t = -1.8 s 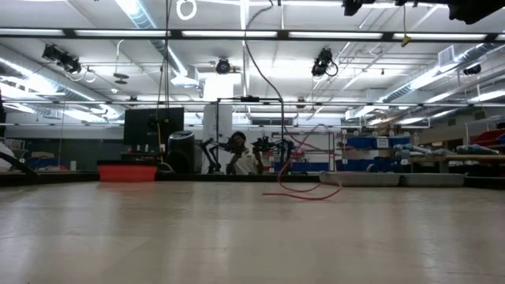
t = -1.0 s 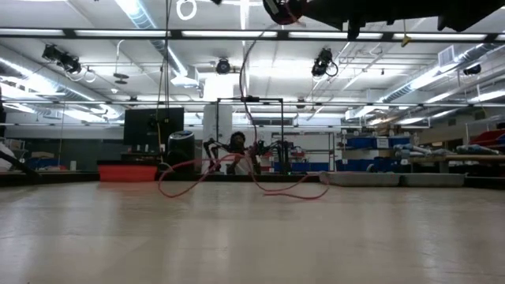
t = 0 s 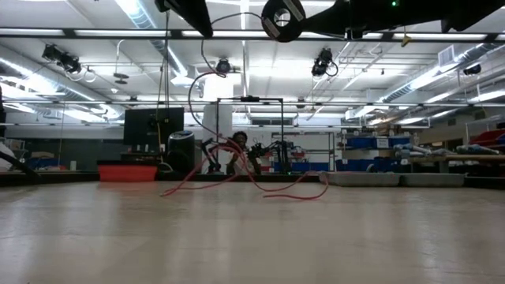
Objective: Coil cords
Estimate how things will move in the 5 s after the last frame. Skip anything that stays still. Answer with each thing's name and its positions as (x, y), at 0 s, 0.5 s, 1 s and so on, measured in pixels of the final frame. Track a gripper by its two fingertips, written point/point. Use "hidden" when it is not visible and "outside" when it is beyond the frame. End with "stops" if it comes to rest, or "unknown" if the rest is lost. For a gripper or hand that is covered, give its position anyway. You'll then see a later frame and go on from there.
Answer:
red cord: (235, 154) (250, 164) (260, 170) (262, 169) (264, 169) (266, 169) (268, 169) (270, 169) (254, 170) (261, 164) (270, 164)
black spool: (283, 20) (283, 14) (285, 9) (291, 5) (297, 1) (296, 1) (295, 1) (294, 2) (300, 9) (300, 32) (300, 39)
robot's left gripper: (210, 37)/(211, 36) (216, 33)/(221, 28) (260, 20)/(266, 16) (264, 27)/(273, 24) (264, 31)/(272, 28) (268, 28)/(268, 28) outside (288, 18)/(288, 18) (239, 57)/(239, 57) outside outside
robot's right gripper: (300, 27)/(300, 27) (299, 23)/(299, 23) (304, 11)/(304, 11) outside outside outside (309, 33)/(309, 33) (312, 3)/(312, 3) (317, 14)/(317, 14) (317, 41)/(317, 41) (316, 40)/(316, 40)

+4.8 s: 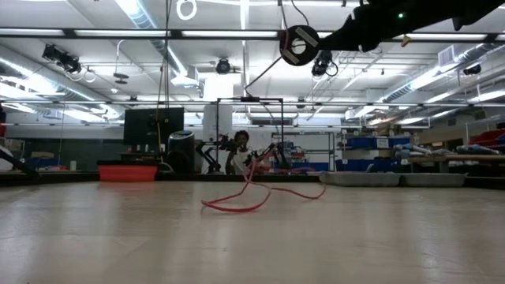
red cord: (266, 161) (275, 169) (274, 172) (273, 174) (267, 176) (257, 172) (265, 173) (272, 175) (272, 174) (265, 172) (265, 171)
black spool: (300, 45) (300, 30) (303, 35) (306, 39) (311, 60) (318, 93) (320, 101) (315, 89) (312, 70) (310, 26) (306, 19)
robot's left gripper: outside outside (304, 94)/(304, 94) (270, 120)/(270, 120) (253, 148)/(253, 148) (229, 91)/(230, 91) (237, 65)/(243, 64) (262, 53)/(269, 48) (272, 82)/(280, 78) (282, 73)/(291, 66) (285, 65)/(293, 59)
robot's right gripper: (316, 46)/(316, 46) (315, 34)/(315, 34) (315, 34)/(315, 34) (322, 41)/(322, 41) (326, 60)/(326, 60) (333, 95)/(333, 95) (336, 104)/(336, 104) (329, 85)/(329, 85) (328, 77)/(328, 77) (325, 37)/(325, 37) (320, 25)/(320, 25)

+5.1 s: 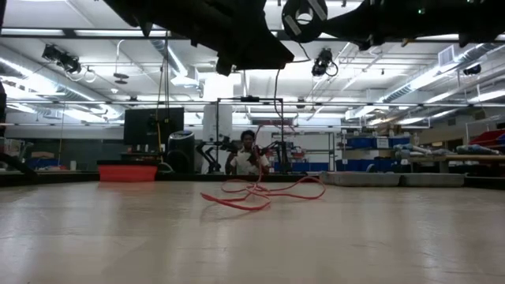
red cord: (265, 170) (265, 170) (264, 170) (262, 170) (259, 169) (256, 169) (254, 168) (259, 169) (267, 170) (253, 174) (249, 169)
black spool: (305, 20) (305, 7) (301, 9) (294, 18) (290, 24) (290, 40) (290, 57) (290, 65) stops
robot's left gripper: (285, 65)/(293, 59) (283, 57)/(293, 50) (286, 58)/(294, 51) (288, 59)/(296, 51) (286, 62)/(294, 55) (279, 74)/(279, 74) (261, 51)/(261, 51) (277, 49)/(277, 49) (314, 78)/(314, 78) (241, 136)/(241, 136) (232, 67)/(232, 67)
robot's right gripper: (319, 28)/(319, 28) (320, 3)/(320, 3) (316, 20)/(316, 20) (304, 35)/(304, 35) (303, 32)/(303, 32) (303, 36)/(303, 36) (303, 60)/(303, 60) (306, 69)/(306, 69) (304, 70)/(304, 70) stops

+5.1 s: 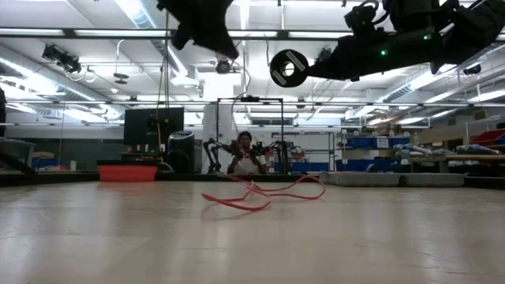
red cord: (249, 168) (256, 164) (262, 160) (264, 158) (263, 159) (256, 164) (249, 169) (245, 169) (246, 163) stops
black spool: (290, 68) (290, 70) (290, 72) (290, 74) (291, 75) (292, 74) (292, 74) (297, 78) (308, 89) (318, 84) (321, 44)
robot's left gripper: (238, 56)/(238, 56) (262, 28)/(262, 28) (269, 25)/(269, 25) outside (296, 13)/(296, 13) (282, 101)/(282, 101) (218, 127)/(218, 128) (177, 73)/(177, 73) (193, 38)/(193, 38) (226, 3)/(226, 3) (241, 61)/(241, 61)
robot's right gripper: (304, 73)/(304, 73) (305, 76)/(305, 76) (305, 75)/(305, 75) (305, 76)/(305, 76) (306, 78)/(306, 78) (307, 74)/(307, 74) (307, 75)/(307, 75) (307, 77)/(307, 77) (314, 92)/(314, 92) (333, 83)/(333, 83) (331, 47)/(331, 47)

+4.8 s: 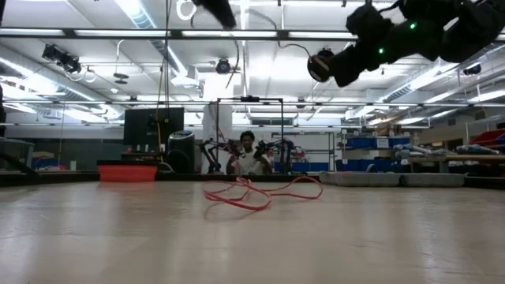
red cord: (248, 160) (249, 168) (247, 168) (247, 164) (247, 160) (248, 156) (246, 156) (241, 156) (238, 160) (248, 169) (262, 174)
black spool: (322, 67) (319, 9) (319, 11) (323, 39) (327, 74) (331, 95) (328, 50) (328, 11) (347, 1) (328, 7) (299, 14)
robot's left gripper: (233, 27)/(233, 27) (256, 103)/(256, 103) (230, 120)/(230, 120) (185, 79)/(185, 79) (195, 57)/(195, 57) outside outside (212, 59)/(212, 59) (215, 61)/(215, 61) (198, 62)/(200, 65) (247, 10)/(255, 1)
robot's right gripper: (335, 63)/(335, 63) (334, 11)/(334, 11) (335, 4)/(335, 4) (342, 43)/(342, 43) (352, 93)/(352, 93) (344, 94)/(344, 94) (339, 49)/(339, 49) (341, 9)/(341, 9) outside (324, 18)/(324, 18) (316, 13)/(316, 13)

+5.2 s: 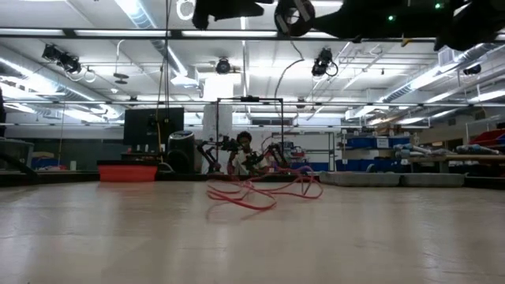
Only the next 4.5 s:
black spool: (294, 16) (290, 21) (289, 21) (289, 23) (289, 25) (289, 32) (293, 57) (297, 49) (292, 29) (289, 40)
robot's left gripper: (264, 11)/(274, 1) (281, 37)/(293, 28) (279, 43)/(291, 36) (285, 42)/(285, 42) (290, 57)/(290, 57) (255, 90)/(255, 90) (246, 27)/(246, 27) outside (286, 62)/(286, 62) (232, 75)/(232, 75)
robot's right gripper: (308, 24)/(308, 24) (303, 27)/(303, 27) (303, 27)/(303, 27) (302, 30)/(302, 30) (304, 33)/(304, 33) (305, 35)/(305, 35) (307, 57)/(307, 57) (313, 56)/(313, 56) (308, 36)/(308, 36) (304, 37)/(304, 37)

